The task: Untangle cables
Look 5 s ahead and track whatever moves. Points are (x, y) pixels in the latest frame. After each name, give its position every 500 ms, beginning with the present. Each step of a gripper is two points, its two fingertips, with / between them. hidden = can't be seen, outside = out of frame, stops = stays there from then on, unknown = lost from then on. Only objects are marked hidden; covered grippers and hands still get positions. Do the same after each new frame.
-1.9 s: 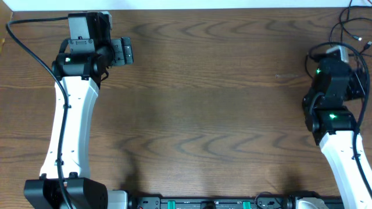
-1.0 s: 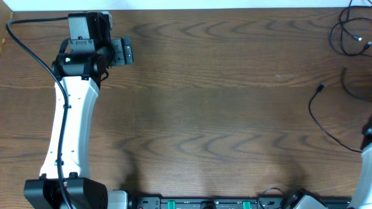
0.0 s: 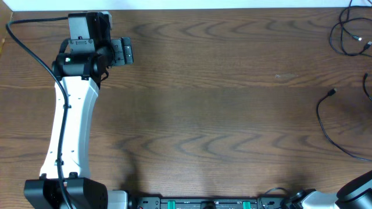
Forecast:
black cable: (349, 122) (351, 123) (352, 124) (353, 126) (354, 128) (354, 131) (351, 134) (357, 143) (366, 163) hidden hidden
robot's right gripper: outside outside (359, 94)/outside (321, 92)/(346, 101) (323, 102)/(344, 115) (324, 112)/(337, 119) (334, 114)/(334, 114) (364, 111)/(364, 111) outside outside outside

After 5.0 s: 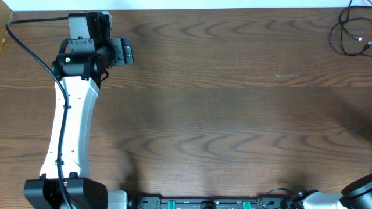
black cable: hidden (369, 164) hidden hidden hidden hidden hidden hidden hidden hidden (360, 119)
robot's right gripper: outside outside outside outside (371, 90)/outside outside outside outside outside outside (350, 83)/(350, 83)

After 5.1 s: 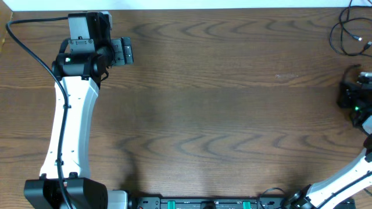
black cable: (360, 119) (353, 116) stops
robot's left gripper: (98, 48)/(128, 47) (98, 48)/(128, 47) (98, 48)/(128, 47) (98, 48)/(128, 47) (98, 48)/(128, 47) (98, 48)/(128, 47) (98, 48)/(128, 47) (98, 48)/(128, 47) (98, 48)/(128, 47) (99, 45)/(129, 42) (98, 34)/(129, 32)
robot's right gripper: (342, 82)/(342, 82) (324, 87)/(324, 87) (320, 88)/(333, 85) (312, 65)/(336, 59) (255, 66)/(278, 58) (235, 73)/(259, 62) stops

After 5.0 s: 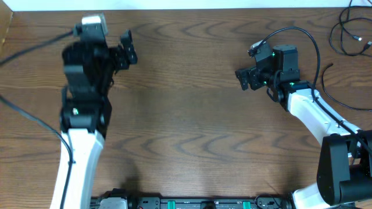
robot's left gripper: (98, 34)/(129, 32) (100, 74)/(131, 73) (95, 96)/(127, 95) (97, 109)/(127, 107) (102, 119)/(131, 116) stops
robot's right gripper: (236, 72)/(260, 62) (236, 72)/(260, 62) (236, 72)/(260, 62) (236, 72)/(260, 62) (236, 72)/(260, 62) (236, 72)/(260, 62) (236, 72)/(260, 62) (236, 72)/(260, 62) (236, 72)/(260, 62) (237, 76)/(260, 66) (239, 85)/(263, 75)

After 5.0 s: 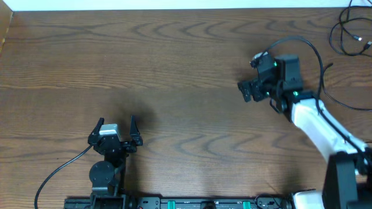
robot's right gripper: (239, 85)/(263, 75) (244, 106)/(269, 93) (248, 120)/(275, 107) (250, 127)/(278, 114) (254, 127)/(284, 114) stops

